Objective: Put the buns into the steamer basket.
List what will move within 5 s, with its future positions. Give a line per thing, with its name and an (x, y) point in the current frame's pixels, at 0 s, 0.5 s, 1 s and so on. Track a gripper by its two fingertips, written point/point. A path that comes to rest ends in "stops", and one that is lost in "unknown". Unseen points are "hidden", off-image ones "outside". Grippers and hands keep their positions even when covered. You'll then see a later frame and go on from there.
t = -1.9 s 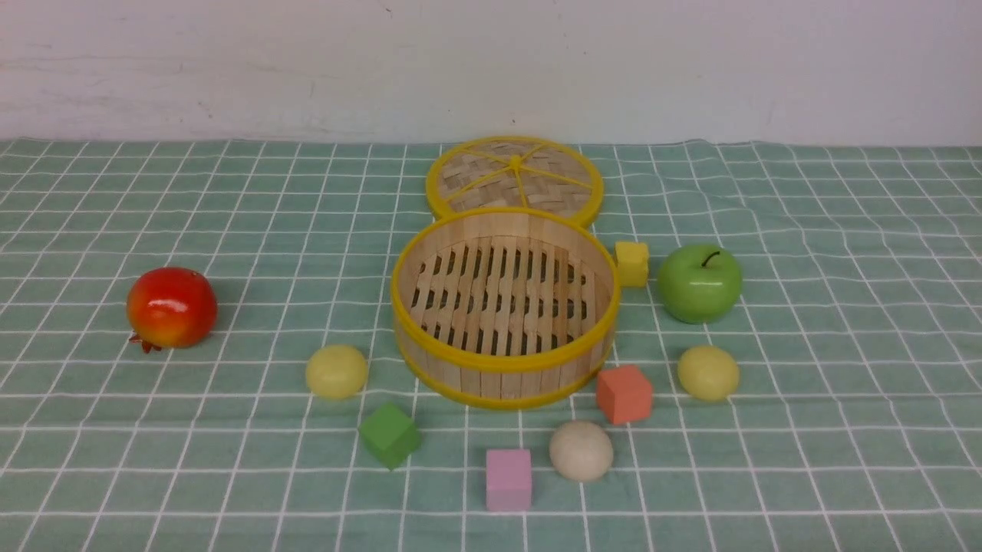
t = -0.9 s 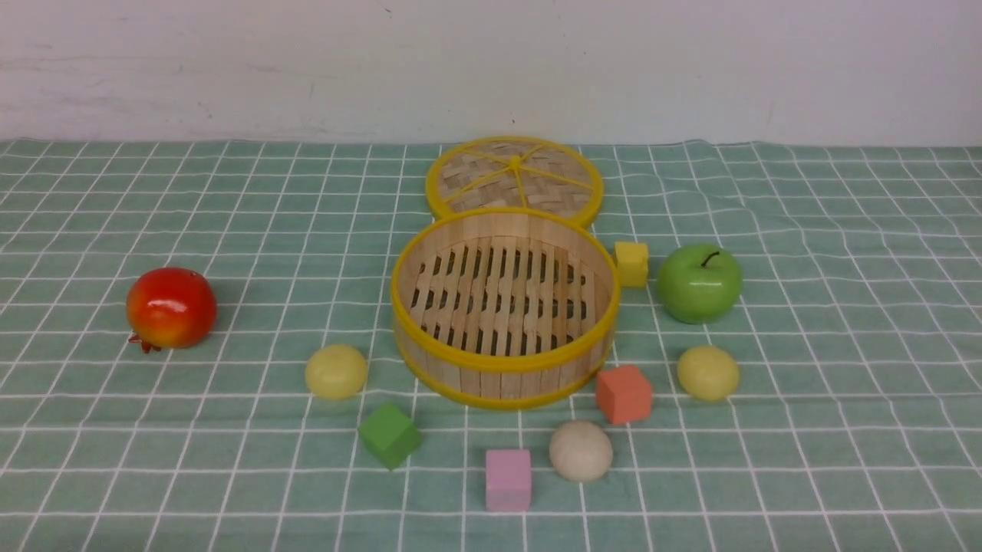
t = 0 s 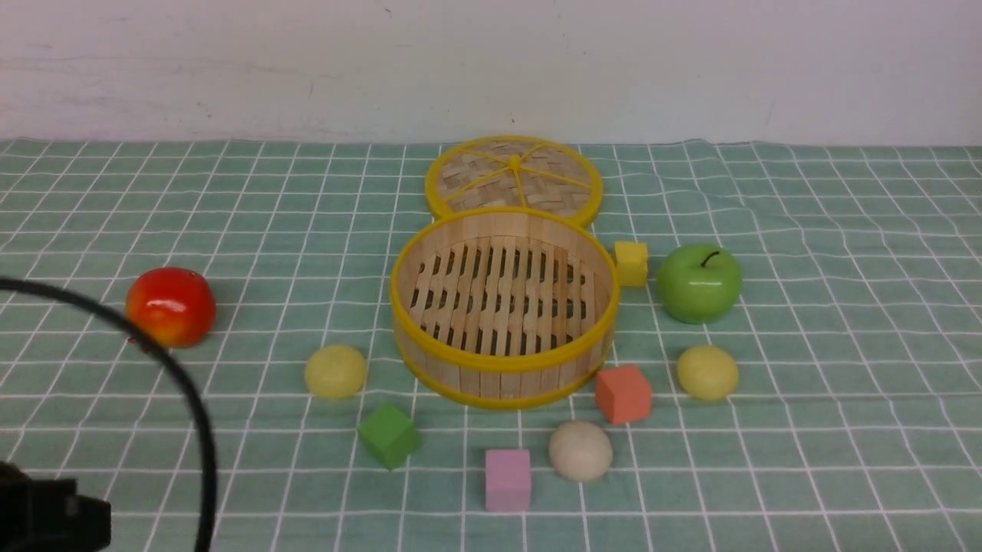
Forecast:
yellow bun: (336, 373) (336, 373) (336, 373) (336, 373) (344, 367) (390, 332) (437, 297) (454, 303) stops
robot's left gripper: (71, 520)/(87, 514) (284, 411)/(284, 411) (327, 338)/(340, 341) (317, 345)/(345, 352) (328, 353)/(355, 359) (339, 356)/(339, 356) (445, 237)/(445, 237) (454, 287)/(474, 293) (394, 117)/(419, 118) (289, 298)/(289, 298) (136, 456)/(136, 456)

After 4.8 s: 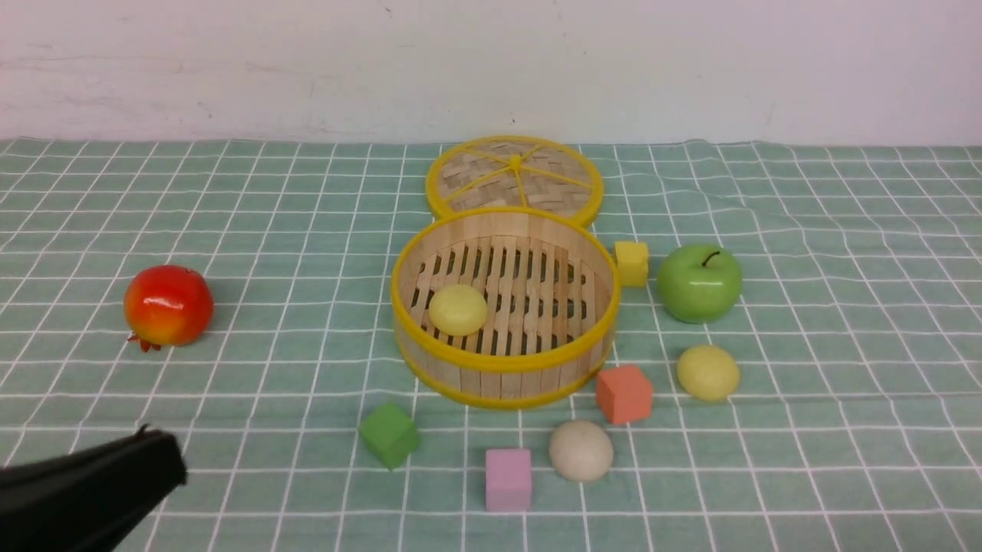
white bun: (580, 451) (580, 451) (580, 451) (580, 451) (579, 450) (573, 411) (529, 321) (532, 328) stops
robot's left gripper: (163, 433)/(163, 433) (150, 427)/(150, 427) (176, 465)/(176, 465) (178, 467)/(178, 467) (178, 466)/(179, 466) (176, 464)/(178, 464) (167, 450)/(170, 450) (167, 450)/(171, 452) (167, 451)/(173, 453) stops
robot's right gripper: outside (980, 469)/outside (724, 444)/(725, 443) (575, 426)/(593, 416) (555, 442)/(580, 428) (578, 383)/(578, 382) (532, 323)/(536, 321) (560, 257)/(608, 229) (716, 359)/(753, 349) (692, 354)/(719, 347) (712, 348)/(713, 348)

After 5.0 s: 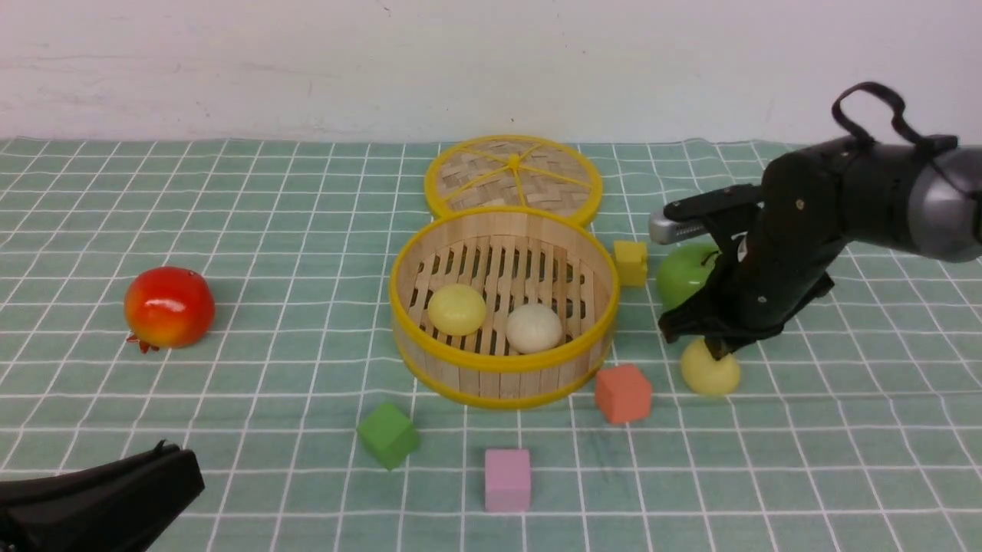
yellow bun: (710, 366) (551, 235) (517, 282) stops
robot's left gripper: (169, 456)/(176, 458) (168, 454)/(177, 457) (168, 455)/(178, 459) (168, 456)/(179, 459) (168, 456)/(181, 461) (167, 456)/(182, 461) (166, 456)/(182, 461) (167, 456)/(183, 461) (166, 456)/(184, 462) (121, 411)/(131, 415) outside
robot's right gripper: (712, 348)/(713, 348) (555, 206)/(555, 206) (501, 262)/(529, 254) (652, 210)/(712, 181) (843, 277)/(856, 270) outside outside outside stops

